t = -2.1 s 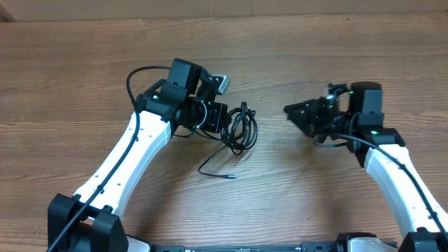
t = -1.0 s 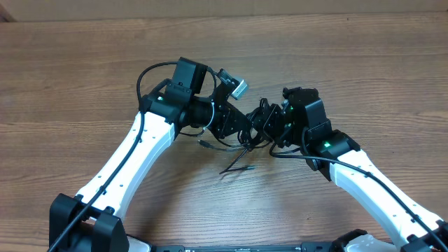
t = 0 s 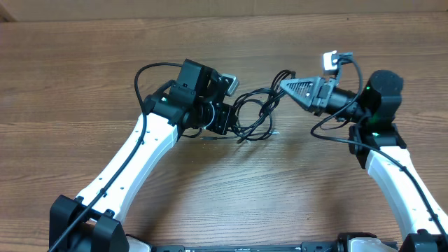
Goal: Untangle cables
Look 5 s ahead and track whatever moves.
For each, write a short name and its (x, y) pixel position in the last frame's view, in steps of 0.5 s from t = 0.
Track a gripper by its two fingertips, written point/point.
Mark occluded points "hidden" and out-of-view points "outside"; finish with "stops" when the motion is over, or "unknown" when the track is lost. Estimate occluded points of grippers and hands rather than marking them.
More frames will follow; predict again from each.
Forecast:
tangled black cables: (258, 113) (243, 131) (232, 108) (238, 106) (248, 112) (256, 115) (264, 118) (265, 118) (265, 118) (262, 116) (260, 115)
robot's left gripper: (234, 119)/(234, 119) (237, 132)/(237, 132) (207, 95)/(207, 96) (238, 111)/(238, 111) (238, 106)/(238, 107) (199, 86)/(206, 89) (209, 101)/(233, 100) (239, 100)/(258, 98) (255, 108)/(268, 107) (259, 106)/(259, 105) (249, 93)/(250, 93)
robot's right gripper: (282, 83)/(282, 83) (302, 99)/(302, 99) (320, 111)/(322, 114) (273, 111)/(280, 114) (272, 115)/(272, 115) (290, 120)/(293, 122) (285, 115)/(300, 126) (309, 123)/(324, 138) (310, 126)/(327, 144) (310, 127)/(327, 146) (291, 127)/(308, 142)

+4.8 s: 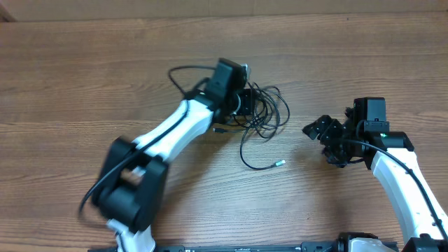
tangled black cables: (260, 115) (260, 113) (279, 131) (267, 122) (257, 116) (258, 120) (248, 131) (199, 127) (196, 131) (204, 138) (212, 144)
robot's left gripper: (254, 103)/(254, 103) (257, 102)/(257, 102) (228, 79)/(228, 79) (195, 78)/(196, 77) (220, 110)/(232, 108) (234, 117)/(234, 117) (222, 115)/(222, 115) (193, 96)/(194, 96) (202, 109)/(202, 109) (215, 126)/(215, 126) (226, 123)/(226, 123)
robot's right gripper: (306, 131)/(323, 149) (264, 117)/(279, 129) (293, 141)/(293, 141) (280, 115)/(280, 115) (273, 116)/(273, 116) (271, 117)/(271, 117) (281, 135)/(285, 137) (299, 129)/(325, 151) stops

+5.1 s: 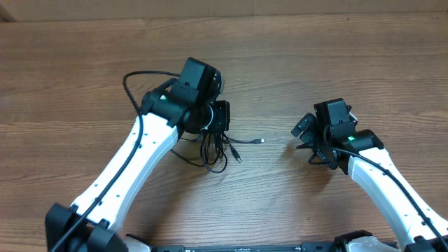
tangled black cables: (214, 146) (224, 138) (250, 125) (248, 131) (241, 138) (237, 141) (231, 144) (226, 146) (227, 144) (229, 141) (232, 141)
robot's left gripper: (226, 123)/(227, 123) (243, 118)/(243, 118) (252, 94)/(252, 94) (245, 111)/(245, 111) (239, 111)/(239, 111) (229, 114)/(229, 114) (213, 128)/(214, 128) (226, 122)/(226, 122) (221, 118)/(221, 118) (232, 113)/(233, 113) (242, 120)/(242, 120)
robot's right gripper: (299, 128)/(324, 151) (299, 128)/(324, 151) (299, 128)/(324, 151) (293, 117)/(317, 139) (266, 125)/(286, 146) (269, 129)/(290, 145) (284, 132)/(304, 148) (274, 136)/(295, 158) (268, 128)/(286, 148) (265, 132)/(284, 150) (259, 137)/(272, 143)

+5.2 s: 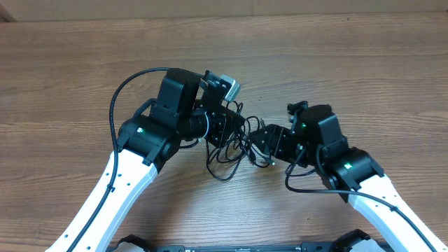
tangled black cables: (233, 141) (233, 142) (233, 142) (236, 141) (249, 133) (219, 134) (199, 108) (244, 129) (258, 142) (258, 140) (258, 138)
robot's left gripper: (243, 121)/(244, 121) (245, 122)/(245, 122) (246, 121)/(246, 121) (247, 121)/(247, 121) (233, 116)/(233, 116) (190, 101)/(190, 101) (182, 71)/(183, 71) (205, 94)/(207, 95) (173, 117)/(205, 111) (227, 131)/(248, 117) (252, 130)/(252, 130)
robot's right gripper: (250, 136)/(266, 142) (242, 127)/(255, 133) (235, 130)/(242, 132) (235, 135)/(235, 135) (308, 99)/(308, 99) (393, 103)/(393, 103) (356, 100)/(361, 107) (308, 107)/(318, 114) (308, 110)/(320, 118) (307, 113)/(320, 123) (307, 116)/(320, 126)

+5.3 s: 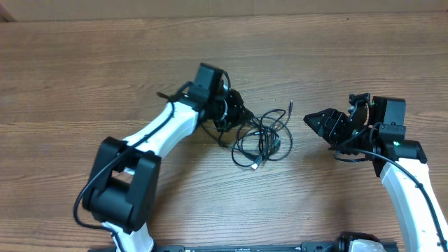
tangled black cables: (258, 136) (249, 117) (255, 116) (265, 94) (245, 97) (226, 99) (219, 101) (220, 103) (223, 103) (225, 104) (224, 108)
robot's left gripper: (251, 113)/(251, 113) (259, 92)/(259, 92) (258, 86)/(258, 86) (226, 65)/(226, 65) (190, 53)/(190, 53) (197, 52)/(197, 52) (203, 49)/(203, 49) (205, 54)/(205, 54) (219, 61)/(219, 61) (191, 65)/(198, 60) (174, 113)/(202, 93)
robot's right gripper: (306, 120)/(318, 130) (275, 120)/(289, 126) (259, 112)/(281, 123) (287, 116)/(309, 137) (285, 114)/(307, 132) (239, 120)/(261, 126) (223, 101)/(249, 93) (225, 114)/(247, 108) (227, 122)/(249, 117) (230, 131)/(252, 130) (233, 138)/(256, 138)

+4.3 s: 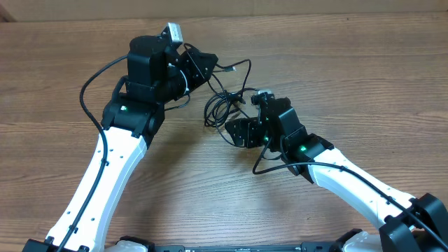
tangled black cables: (225, 104) (225, 105) (222, 112) (220, 120) (219, 121) (220, 121) (223, 112) (232, 121) (235, 125) (233, 123) (267, 101)
robot's left gripper: (212, 58)/(213, 58) (167, 100)/(195, 80) (179, 127)/(200, 109) (187, 141)/(196, 123) (199, 140)/(205, 128) (204, 138)/(204, 138) (204, 108)/(204, 108) (212, 93)/(212, 93) (185, 76)/(185, 75) (194, 71)/(194, 71) (183, 58)/(183, 58)
robot's right gripper: (228, 126)/(250, 123) (233, 138)/(256, 137) (233, 138)/(257, 137) (234, 139)/(258, 139) (234, 139)/(259, 139) (234, 140)/(260, 140) (222, 124)/(244, 129) (240, 124)/(263, 135) (261, 121)/(288, 133) (221, 114)/(248, 102) (276, 104)/(307, 111)

